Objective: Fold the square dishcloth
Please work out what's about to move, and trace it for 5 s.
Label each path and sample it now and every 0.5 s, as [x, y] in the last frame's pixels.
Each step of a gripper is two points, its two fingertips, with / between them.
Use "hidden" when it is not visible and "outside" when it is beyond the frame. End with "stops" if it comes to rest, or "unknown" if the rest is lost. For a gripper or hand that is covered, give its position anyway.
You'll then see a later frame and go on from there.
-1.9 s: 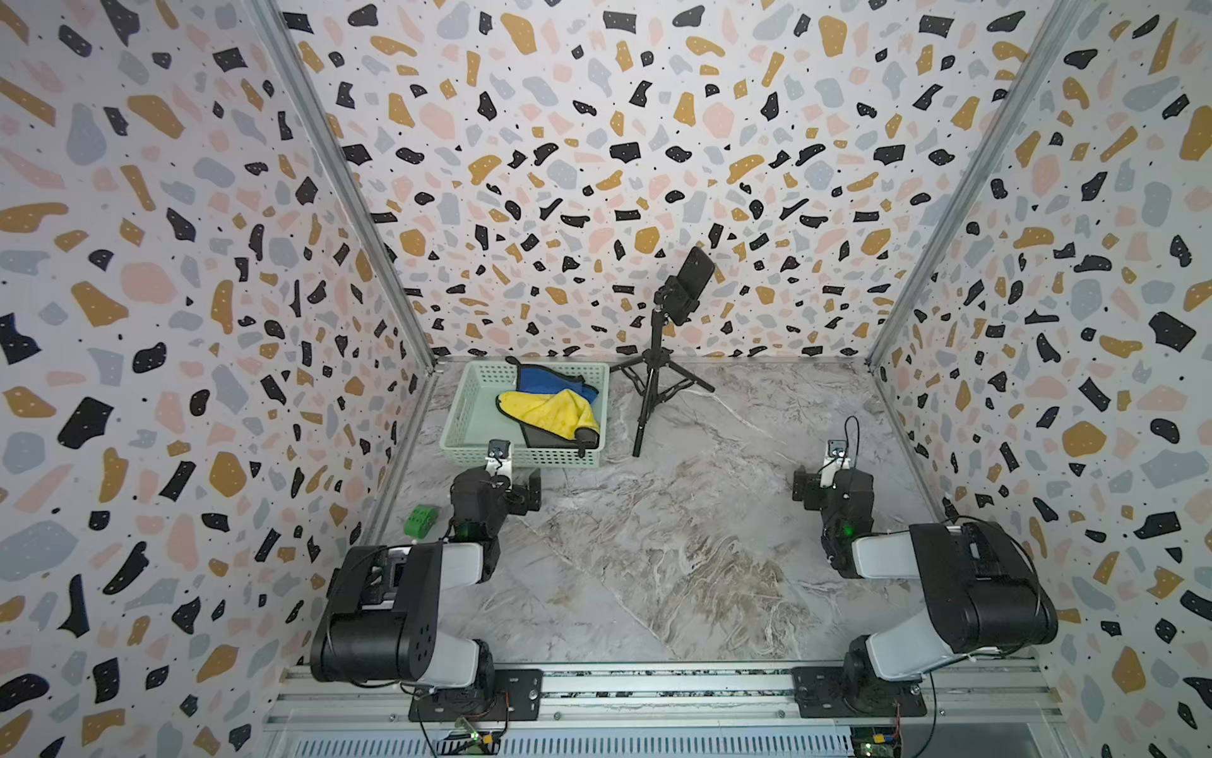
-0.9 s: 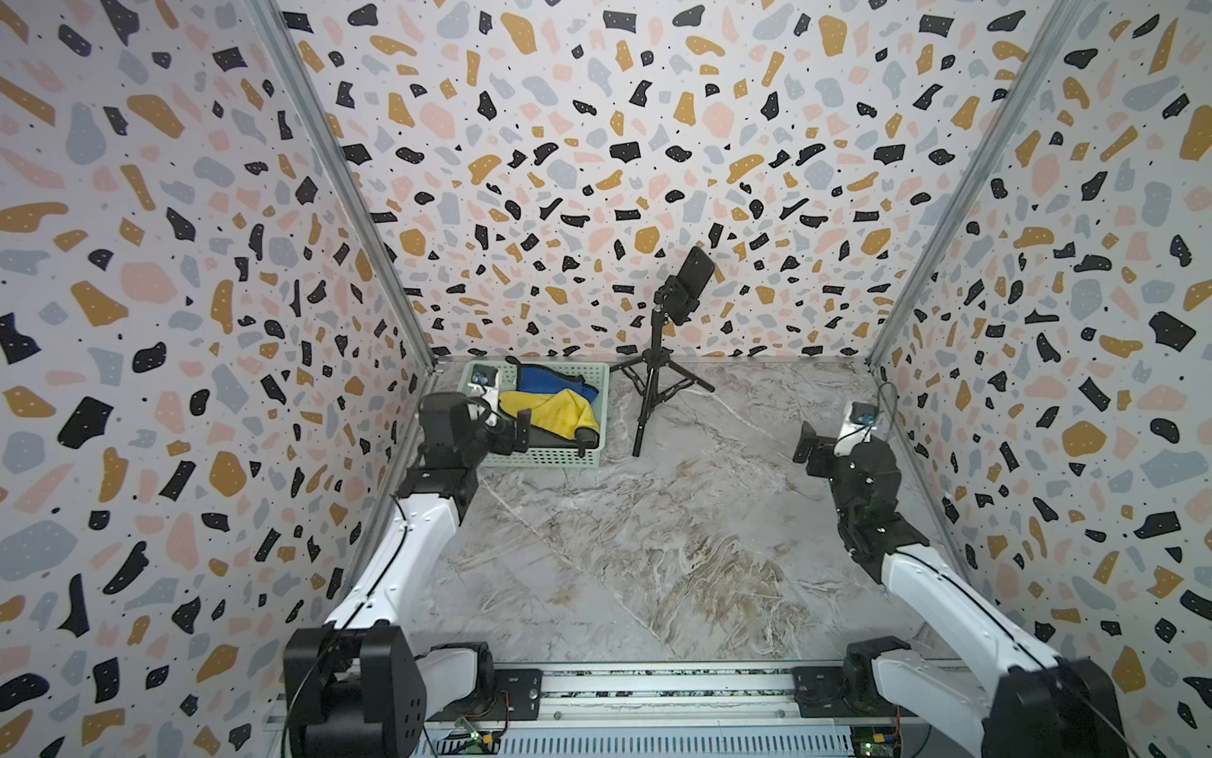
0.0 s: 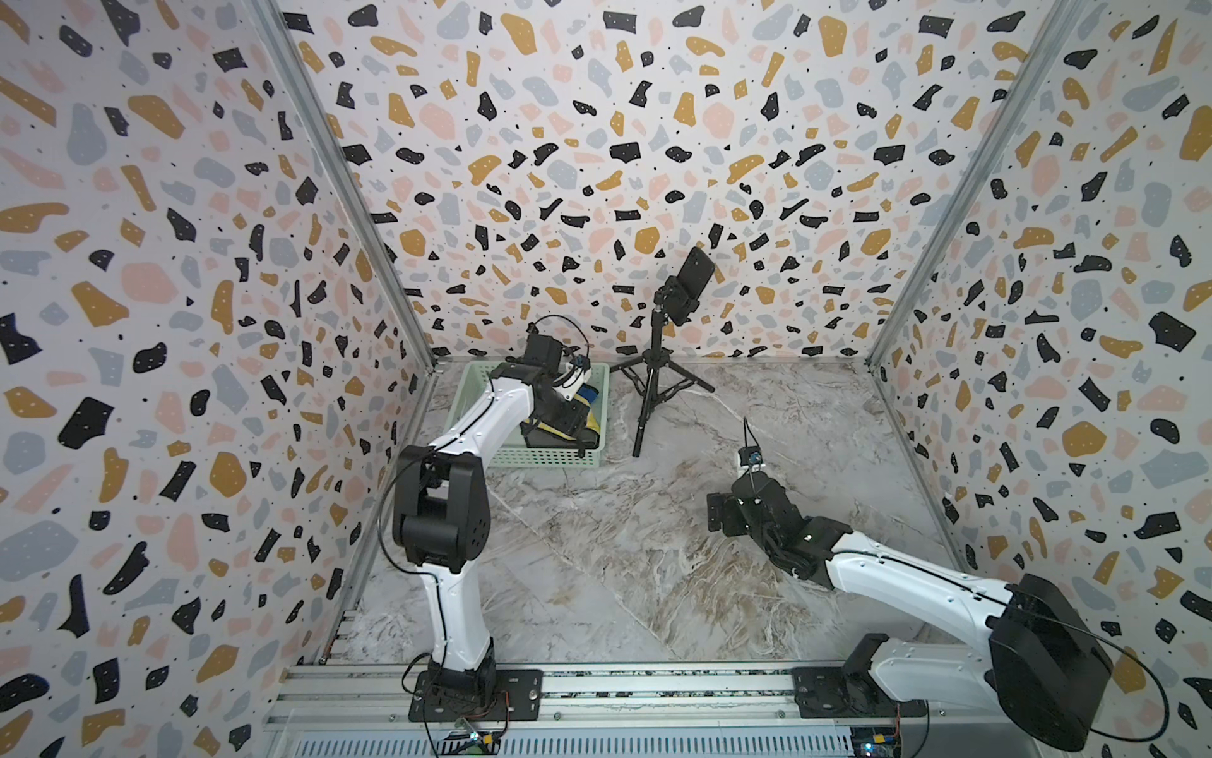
yellow and grey dishcloth: [549, 417] [549, 417] [549, 420] [549, 421] [567, 460] [567, 514] [574, 529] [576, 534] [574, 536] [578, 534] [578, 527]
robot's left gripper: [560, 413]/[585, 425] [574, 432]/[590, 440] [565, 426]/[565, 427] [549, 396]/[550, 397] [547, 411]/[548, 412] [550, 478]/[550, 479] [554, 498]/[555, 498] stops
robot's right gripper: [709, 496]/[756, 492] [686, 508]/[730, 498] [685, 504]/[726, 494] [679, 506]/[721, 492] [623, 559]/[663, 518] [570, 566]/[613, 524] [536, 602]/[583, 556] [559, 547]/[583, 531] [623, 531]/[623, 531] [553, 602]/[592, 555] [588, 536]/[591, 534]

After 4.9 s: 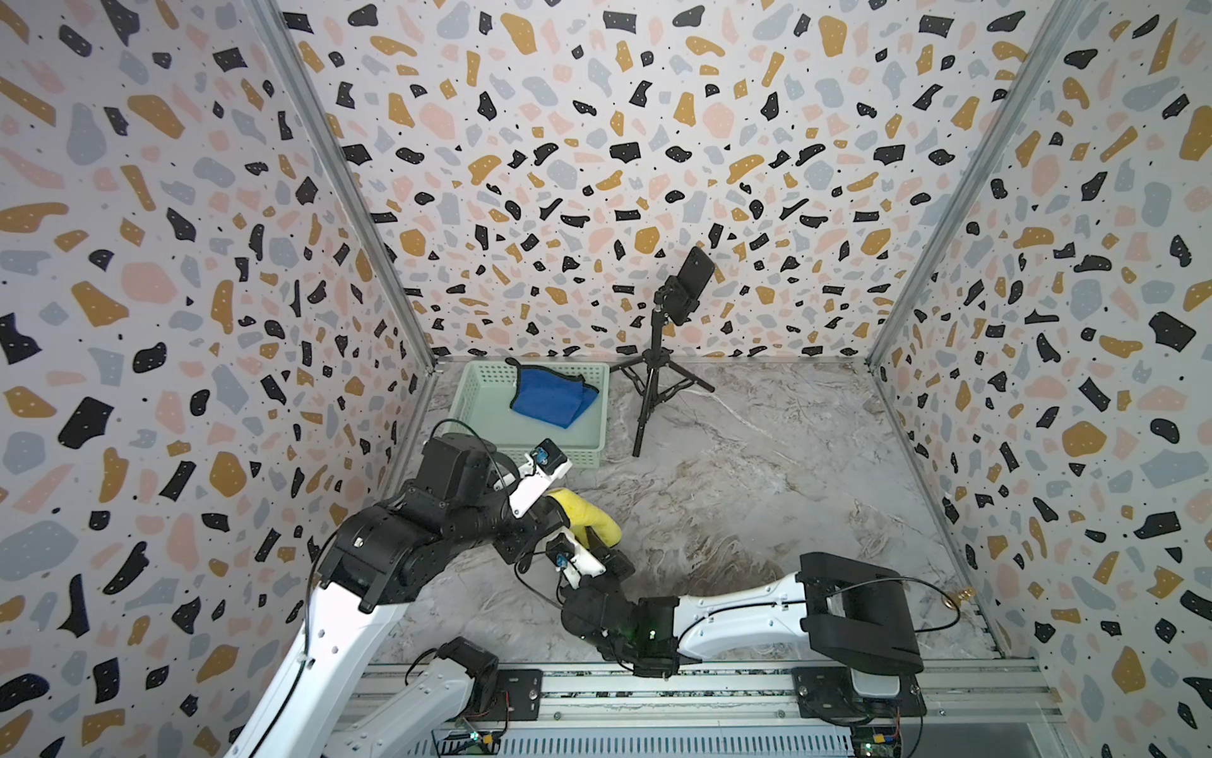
yellow and grey dishcloth: [579, 525] [574, 533] [578, 531] [576, 531] [585, 547] [610, 572] [646, 594] [660, 576] stops
robot's left gripper: [550, 504]/[551, 505] [548, 506]/[549, 506] [553, 506]/[554, 507] [551, 508]/[552, 508] [543, 512]/[544, 513] [530, 565]/[531, 566] [577, 543]/[577, 544] [576, 483]/[576, 502] [585, 466]/[587, 485] [594, 482]/[597, 498] [589, 484]/[591, 499]
robot's right gripper: [574, 537]/[586, 529] [613, 538]/[623, 530] [541, 576]/[585, 543] [590, 539]/[591, 539] [616, 537]/[617, 536] [661, 560]/[662, 559] [694, 526]/[695, 525] [700, 512]/[726, 504] [709, 504]/[725, 500] [711, 534]/[712, 534] [725, 507]/[726, 507]

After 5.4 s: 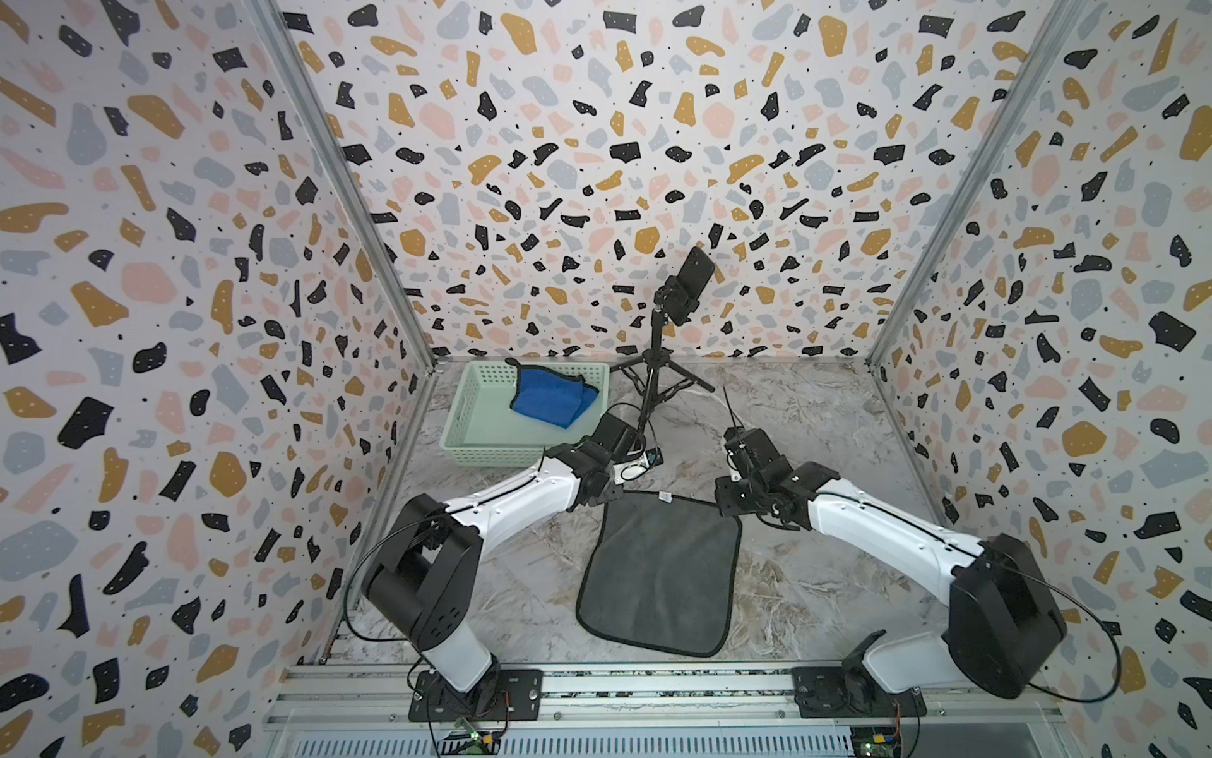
yellow and grey dishcloth: [661, 574] [659, 574] [669, 556] [670, 550] [669, 550] [667, 550] [667, 550] [664, 549] stops
robot's left gripper: [602, 465]/[607, 480] [605, 485]/[610, 499] [593, 470]/[597, 484] [598, 474]/[602, 492] [606, 565]/[606, 588] [592, 580]/[589, 607] [617, 597]/[609, 627] [607, 606]/[607, 607] [576, 595]/[576, 595] [571, 599]/[571, 599] [581, 593]/[573, 618]
robot's right gripper: [715, 496]/[732, 494] [721, 549]/[731, 549] [723, 520]/[733, 519] [715, 517]/[737, 513] [716, 504]/[717, 504] [706, 514]/[735, 510] [726, 585]/[755, 571] [710, 591]/[732, 571] [686, 634]/[700, 603] [683, 640]/[691, 616] [689, 620]/[690, 619]

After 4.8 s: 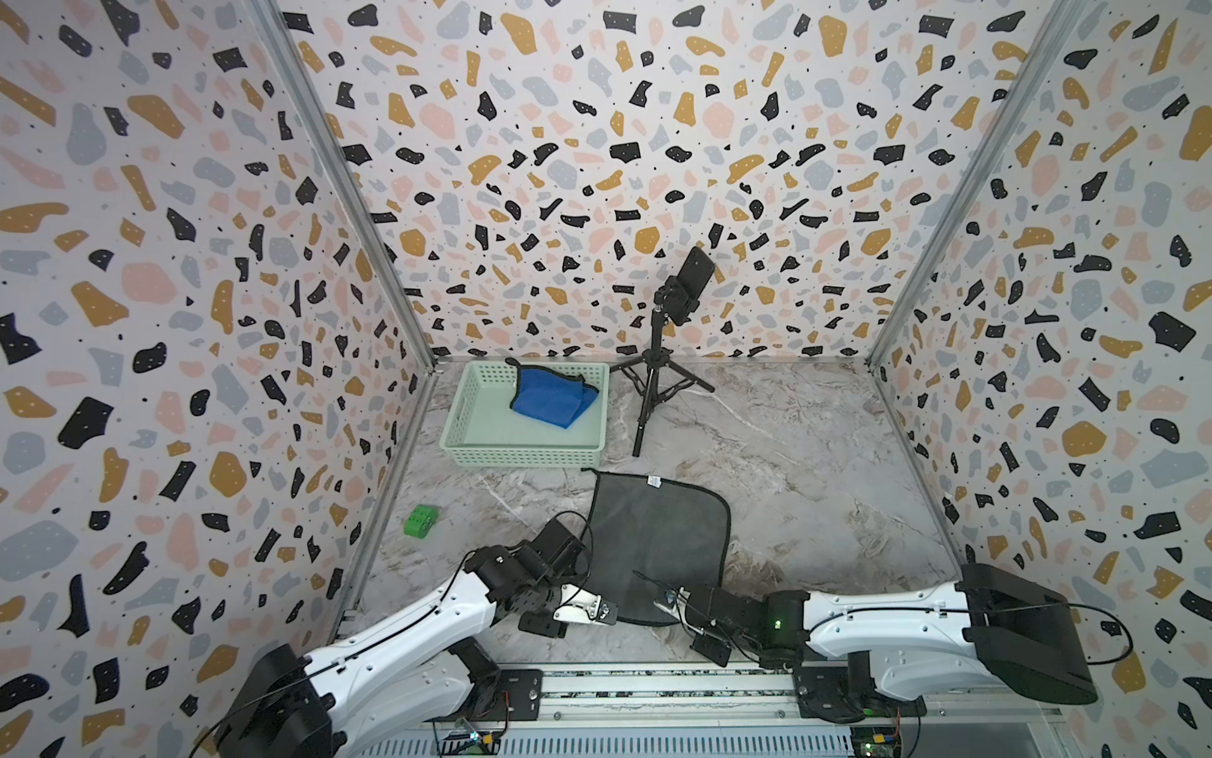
yellow and grey dishcloth: [655, 550] [653, 550] [646, 552] [639, 553] [639, 547] [640, 542] [642, 540] [642, 538] [646, 534] [665, 565] [676, 563]
robot's left gripper: [573, 594]/[565, 625] [579, 604]/[578, 606] [567, 612]/[567, 612] [573, 571]/[573, 572] [582, 515]/[582, 515] [577, 504]/[577, 504] [580, 488]/[586, 507] [571, 467]/[583, 501] [567, 507]/[574, 539] [605, 480]/[609, 512] [647, 452]/[650, 490]
robot's right gripper: [688, 622]/[689, 620] [687, 615]/[688, 614] [694, 630]/[694, 629] [688, 598]/[689, 597] [692, 554]/[693, 553] [682, 527]/[682, 527] [682, 521]/[697, 512] [693, 509]/[693, 508] [696, 516]/[696, 516] [710, 580]/[711, 580] [710, 582]/[711, 582]

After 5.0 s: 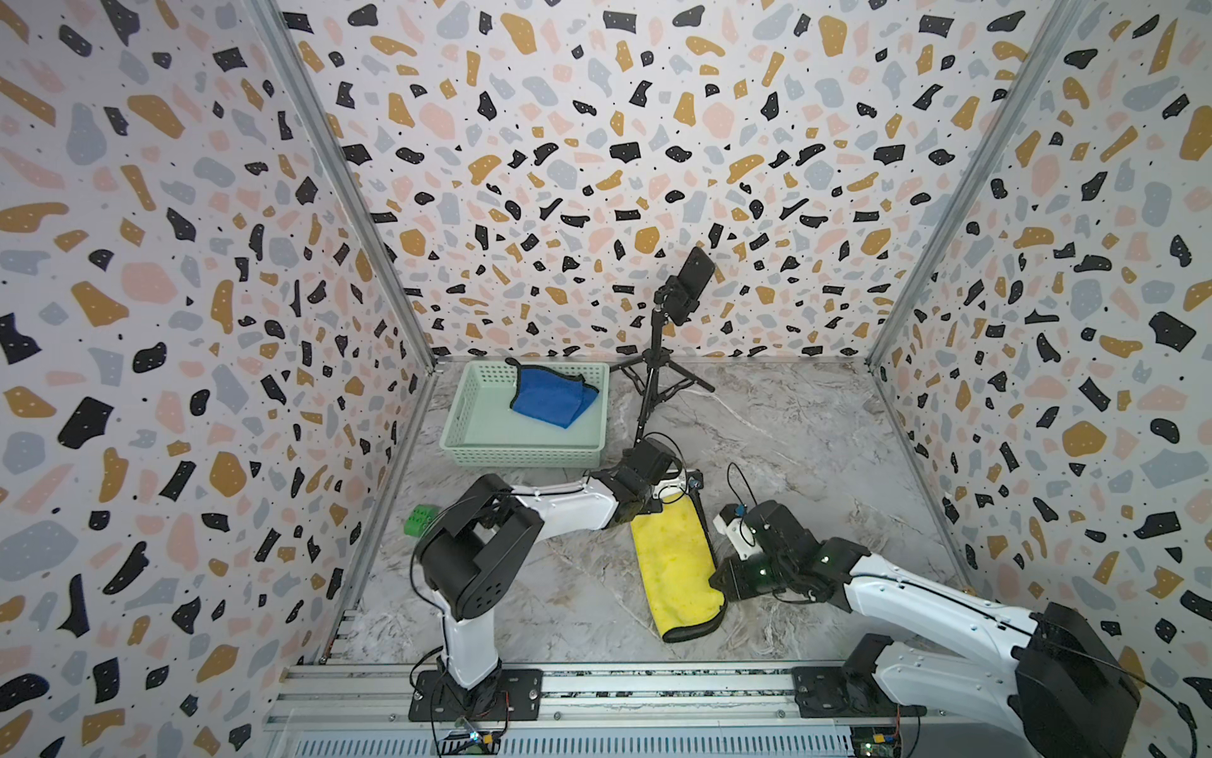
robot's left gripper: [647, 453]/[650, 491] [621, 494]/[627, 536] [653, 596]/[638, 638] [683, 600]/[669, 633] [678, 610]/[678, 611] [662, 600]/[662, 601] [641, 603]/[640, 604] [639, 596]/[638, 597] [650, 557]/[650, 558] [661, 538]/[661, 539] [665, 487]/[659, 523]
robot's right gripper: [710, 582]/[711, 582] [667, 517]/[668, 517] [684, 510]/[684, 510] [688, 509]/[688, 509] [693, 511]/[694, 511] [689, 517]/[689, 517] [668, 536]/[668, 536] [670, 530]/[670, 530] [669, 543]/[669, 543] [705, 516]/[705, 516] [714, 520]/[714, 520]

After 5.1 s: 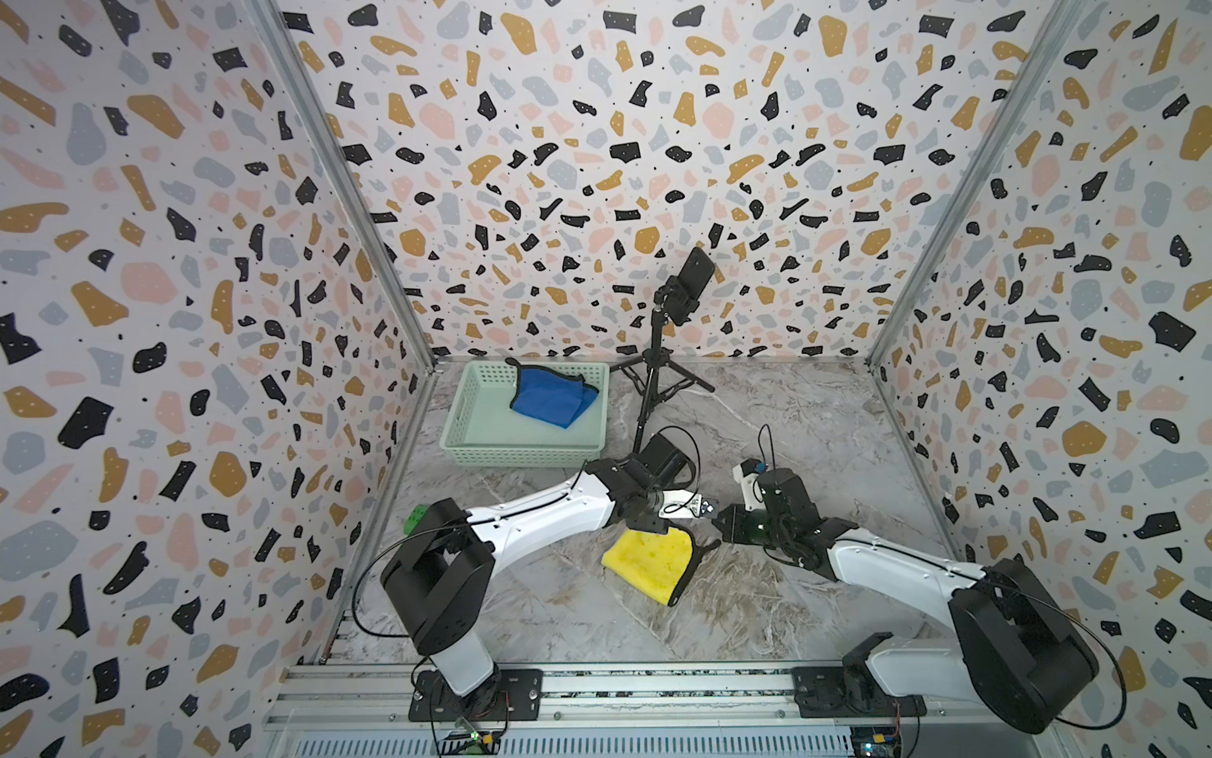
yellow and grey dishcloth: [653, 563] [651, 559] [651, 561] [649, 561] [648, 559] [648, 557] [657, 542] [704, 505] [734, 486] [740, 484] [744, 483]
robot's left gripper: [665, 484]/[660, 517] [644, 501]/[645, 515] [650, 471]/[656, 504] [624, 520]/[628, 546] [617, 504]/[625, 540] [554, 498]/[573, 534] [510, 482]/[544, 511] [507, 467]/[543, 490] [518, 413]/[551, 428] [536, 426]/[566, 443] [548, 434]/[554, 438]
robot's right gripper: [713, 520]/[714, 520] [700, 532]/[700, 533] [687, 544]/[687, 544] [677, 556]/[677, 556] [665, 577]/[665, 577] [667, 579]/[667, 579] [642, 558]/[642, 558] [712, 490]/[712, 490] [730, 478]/[735, 478] [706, 509]/[728, 504] [709, 516]/[729, 516]

